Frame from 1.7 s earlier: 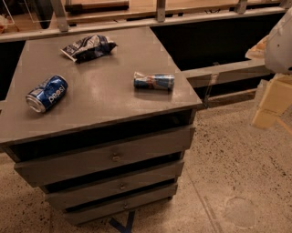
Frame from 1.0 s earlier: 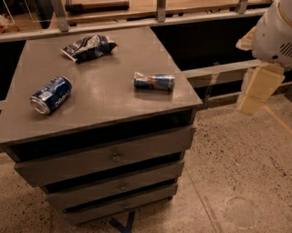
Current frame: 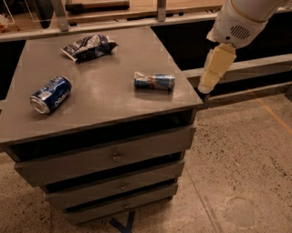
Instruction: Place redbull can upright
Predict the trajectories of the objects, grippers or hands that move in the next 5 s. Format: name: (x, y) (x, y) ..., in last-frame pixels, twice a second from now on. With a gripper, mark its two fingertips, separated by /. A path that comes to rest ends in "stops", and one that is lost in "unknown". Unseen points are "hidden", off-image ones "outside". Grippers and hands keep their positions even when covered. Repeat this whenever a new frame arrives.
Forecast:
Red Bull can: (154, 81) (154, 81) (154, 81) (154, 81) (154, 81) (154, 81) (154, 81) (154, 80) (154, 75) (155, 66) (158, 50)
robot gripper: (203, 91)/(208, 37) (180, 87)/(184, 40) (161, 86)/(166, 43) (148, 87)/(153, 47) (142, 87)/(146, 51) (141, 89)/(146, 55) (142, 91)/(146, 58) (143, 90)/(146, 66) (143, 83)/(145, 65) (144, 74)/(146, 58) (145, 58)/(147, 39)

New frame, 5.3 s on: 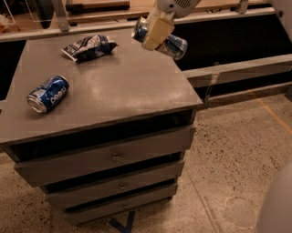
Red Bull can: (160, 39) (159, 31) (155, 29) (149, 33) (145, 37) (145, 40) (145, 46) (139, 49) (133, 53) (129, 56) (129, 59)
robot gripper: (146, 48)/(148, 26) (145, 37)/(150, 15) (142, 32)/(148, 12) (137, 35)/(146, 17) (133, 36)/(143, 21) (134, 39)/(144, 25) (135, 44)/(144, 30) (130, 47)/(139, 35) (124, 51)/(134, 39) (121, 55)/(130, 43) (121, 58)/(130, 47)

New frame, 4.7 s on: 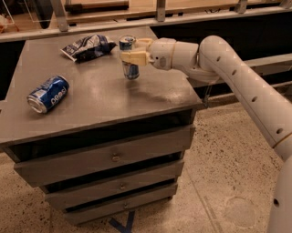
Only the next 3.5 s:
robot gripper: (121, 56)/(130, 45) (121, 59)/(130, 48) (121, 61)/(130, 49) (121, 61)/(131, 50) (119, 61)/(131, 49) (117, 70)/(136, 44) (122, 73)/(142, 42) (131, 73)/(152, 41)

